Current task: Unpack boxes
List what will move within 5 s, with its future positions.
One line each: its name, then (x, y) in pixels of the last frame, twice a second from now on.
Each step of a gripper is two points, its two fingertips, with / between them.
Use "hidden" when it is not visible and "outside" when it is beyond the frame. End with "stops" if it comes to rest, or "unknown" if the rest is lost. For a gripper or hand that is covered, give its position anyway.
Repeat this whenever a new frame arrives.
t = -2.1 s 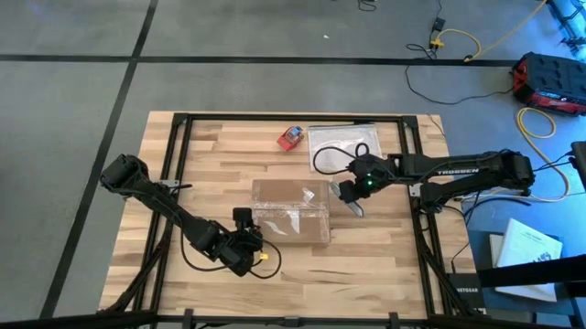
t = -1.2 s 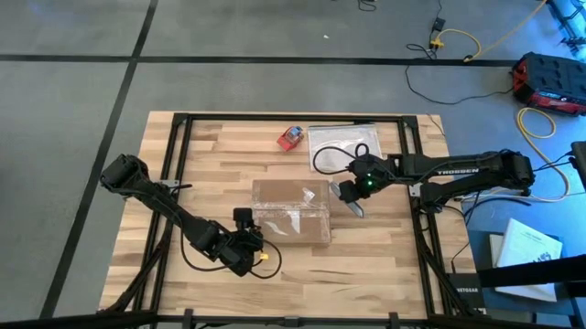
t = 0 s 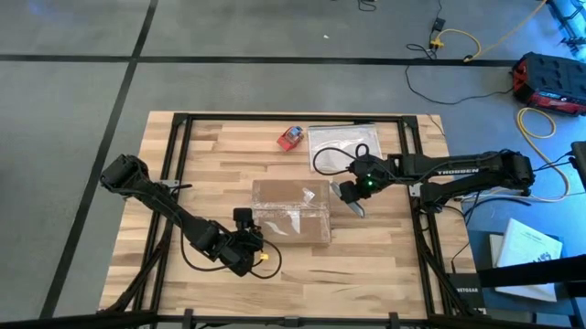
grey utility knife: (347, 199) (347, 202) (346, 205) (346, 210) (348, 216) (351, 224) (351, 228) (353, 233) (355, 233) (359, 229) (364, 226)
robot's left gripper: (260, 231)/(260, 246) (260, 231)/(260, 246) (260, 231)/(260, 246) (260, 231)/(260, 246) (260, 231)/(260, 246) (260, 231)/(260, 246) (260, 231)/(260, 246) (260, 231)/(260, 246) (267, 226)/(267, 241) (271, 218)/(272, 233) (272, 218)/(272, 233)
robot's right gripper: (341, 200)/(343, 199) (341, 201)/(343, 200) (341, 205)/(343, 204) (340, 211)/(342, 210) (342, 216)/(344, 215) (345, 226)/(347, 225) (344, 229)/(346, 228) (347, 236)/(349, 235) (346, 231)/(349, 230) (347, 221)/(349, 220) (356, 222)/(358, 222)

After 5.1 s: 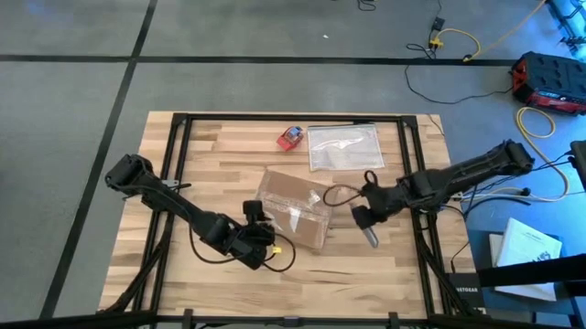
grey utility knife: (364, 225) (364, 232) (365, 238) (366, 237) (369, 237) (371, 237) (372, 238) (371, 239) (371, 239) (370, 239) (366, 247)
robot's left gripper: (274, 219)/(275, 234) (284, 211)/(286, 226) stops
robot's right gripper: (359, 226)/(361, 225) (362, 237)/(364, 236) (360, 237)/(363, 235) (361, 238)/(365, 235) (363, 238)/(367, 235) (366, 239)/(370, 235) (366, 238)/(370, 234) (363, 237)/(367, 233) (363, 235)/(367, 232) (364, 235)/(367, 233) (360, 247)/(362, 245)

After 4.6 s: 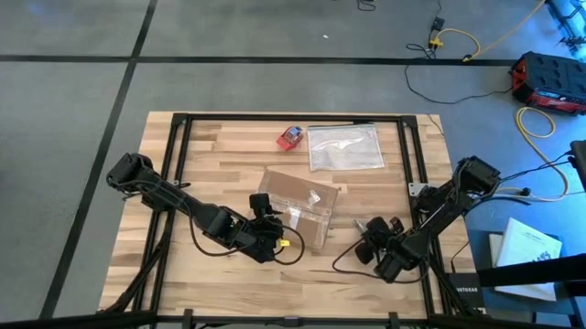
grey utility knife: (370, 239) (364, 249) (358, 243) (352, 237) (347, 232) (348, 230) (349, 228) stops
robot's left gripper: (283, 212)/(285, 228) (283, 209)/(285, 225) (288, 204)/(290, 219) (296, 200)/(295, 215) (299, 211)/(294, 225) (300, 208)/(297, 223) stops
robot's right gripper: (364, 236)/(367, 234) (357, 247)/(359, 245) (349, 244)/(351, 243) (343, 230)/(345, 231) (340, 227)/(342, 227) (341, 224)/(343, 224) stops

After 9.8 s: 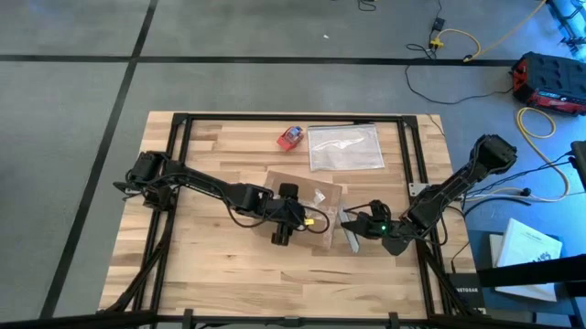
grey utility knife: (349, 229) (349, 233) (349, 236) (349, 239) (349, 241) (349, 244) (349, 247) (351, 252) (356, 248) (361, 233) (361, 227)
robot's right gripper: (342, 227)/(343, 227) (342, 229)/(343, 229) (342, 233)/(343, 234) (342, 236)/(343, 237) (342, 239)/(343, 240) (342, 242)/(344, 242) (342, 245)/(343, 245) (343, 251)/(345, 251) (341, 261)/(342, 260) (352, 229)/(354, 226) (352, 229)/(353, 225)

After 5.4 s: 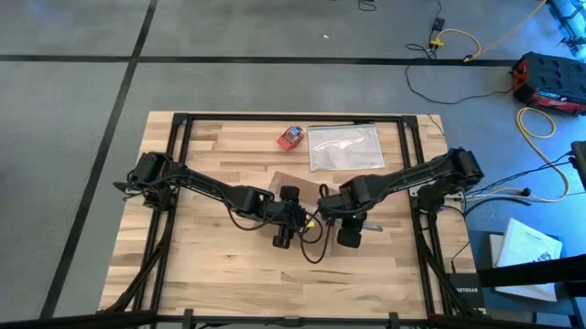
grey utility knife: (358, 225) (358, 225) (357, 225) (358, 224) (359, 223) (363, 223) (367, 223) (375, 226) (374, 226) (369, 223) (365, 220)
robot's right gripper: (351, 228)/(352, 224) (352, 229)/(353, 225) (350, 227)/(351, 224) (352, 227)/(352, 224) (354, 226)/(355, 223) (357, 227)/(358, 223) (362, 228)/(363, 224) (370, 230)/(370, 226) (364, 223)/(363, 219) (355, 214)/(353, 211) (353, 217)/(351, 215)

